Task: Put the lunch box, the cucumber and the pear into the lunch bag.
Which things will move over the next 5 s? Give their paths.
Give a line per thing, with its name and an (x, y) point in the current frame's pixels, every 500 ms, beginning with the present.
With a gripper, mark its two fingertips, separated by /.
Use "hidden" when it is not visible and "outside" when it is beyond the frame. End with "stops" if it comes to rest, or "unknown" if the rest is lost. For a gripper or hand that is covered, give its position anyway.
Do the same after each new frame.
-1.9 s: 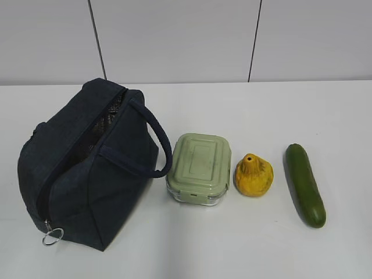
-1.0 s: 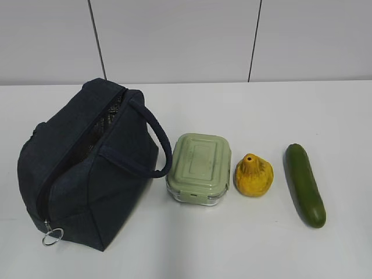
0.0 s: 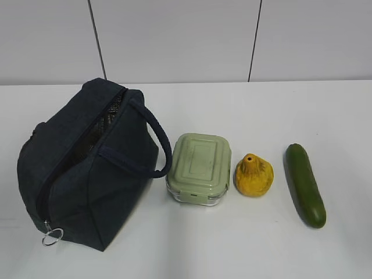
green cucumber: (306, 185) (306, 185) (306, 185) (306, 185) (306, 185) (306, 185) (306, 185) (305, 186) (298, 146) (225, 74) (103, 68)
robot's left gripper: outside (1, 143)/(19, 146) (21, 132)/(38, 135) (27, 147)/(43, 151) (37, 156)/(39, 156) stops
robot's right gripper: outside (371, 178)/outside (344, 170)/(366, 173) (332, 171)/(352, 173) (323, 170)/(342, 173) (313, 172)/(338, 176) (293, 162)/(324, 161) (287, 183)/(317, 182) (301, 193)/(320, 190) (215, 86)/(235, 83) (79, 76)/(104, 83)

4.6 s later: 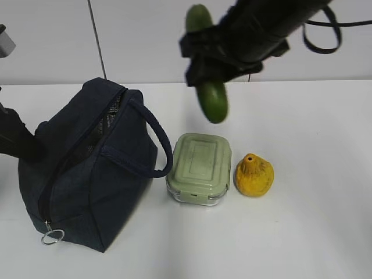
yellow pear: (254, 176) (254, 176) (254, 176) (254, 176) (254, 176) (254, 176) (254, 176) (254, 176) (255, 176) (220, 123) (145, 83)
green cucumber: (207, 64) (93, 70) (87, 118) (111, 139) (116, 142) hidden hidden hidden hidden hidden hidden
robot's right gripper: (190, 78)/(211, 77) (70, 78)/(96, 85) (73, 130)/(97, 130) (99, 155)/(123, 153) (90, 154)/(129, 150) (90, 105)/(130, 96) (208, 114)/(239, 101) (240, 157)/(269, 141) (240, 172)/(263, 158) (250, 145)/(257, 140) (145, 68)/(155, 63)

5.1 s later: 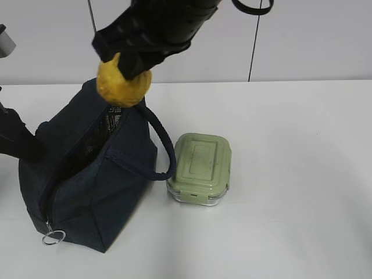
lunch box with green lid: (199, 169) (199, 169) (199, 169) (199, 169) (199, 169) (199, 169) (199, 169) (199, 169) (201, 159) (205, 147) (208, 135)
yellow pear: (124, 80) (103, 143) hidden hidden hidden hidden hidden hidden hidden hidden hidden
robot's right gripper: (128, 68)/(138, 63) (102, 133)/(111, 127) (89, 144)/(123, 120) (207, 129)/(235, 132) (219, 138)/(237, 156) (219, 159)/(233, 178) (217, 159)/(231, 177) (215, 160)/(228, 174) (210, 160)/(224, 175) (210, 165)/(219, 174) (226, 130)/(234, 141)

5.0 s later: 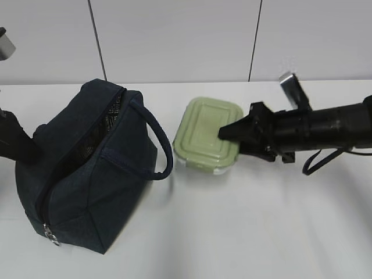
lunch box with green lid: (208, 135) (170, 113) (132, 90) (103, 79) (114, 113) (121, 139) (116, 138) (110, 137) (118, 150) (124, 160) (123, 160)
robot's right gripper: (226, 130)/(234, 141) (204, 65)/(212, 79) (128, 52)/(145, 59) (111, 77)/(129, 85) (131, 113)/(150, 117) (128, 126)/(147, 121) (124, 131)/(142, 120) (115, 132)/(133, 122) (86, 104)/(121, 89) (123, 121)/(153, 105) (134, 150)/(162, 134)

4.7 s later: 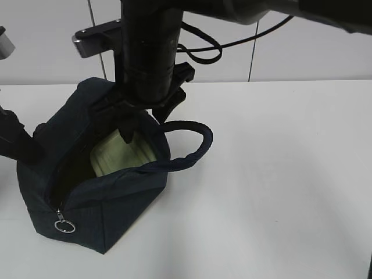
dark blue lunch bag: (92, 167) (92, 167) (92, 167) (92, 167) (111, 164) (134, 148) (159, 155) (163, 157) stops
lunch box with green lid: (124, 160) (123, 161) (122, 162) (121, 163) (134, 152) (155, 141) (172, 150) (175, 154) stops
robot's left gripper: (37, 157)/(37, 157) (37, 157)/(37, 157) (37, 157)/(37, 157) (37, 157)/(37, 157) (58, 159)/(58, 159) (83, 133)/(83, 133) (114, 141)/(114, 141) (109, 135)/(119, 136) (89, 99)/(105, 101) (60, 129)/(78, 137) (59, 172)/(77, 185)
robot's right gripper: (129, 136)/(157, 121) (142, 154)/(170, 137) (145, 162)/(175, 150) (148, 164)/(159, 160) (157, 122)/(158, 122) (176, 111)/(177, 111) (198, 134)/(199, 134) (178, 116)/(202, 117) (178, 96)/(203, 96) (169, 165)/(193, 148) (169, 217)/(186, 199)

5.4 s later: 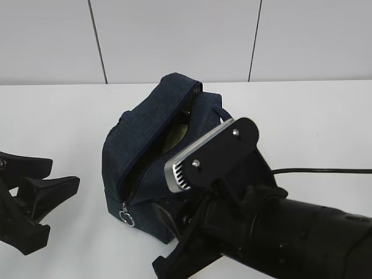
robot's left gripper: (59, 172)/(76, 184) (60, 180)/(77, 193) stops
robot's right gripper: (157, 210)/(174, 194) (121, 245)/(140, 227) (128, 248)/(147, 233) (123, 237)/(142, 224) (115, 237)/(134, 223) (117, 236)/(133, 225) (118, 225)/(134, 215) (115, 227)/(131, 217) (114, 228)/(128, 219) (129, 225)/(129, 225) (127, 214)/(127, 214)

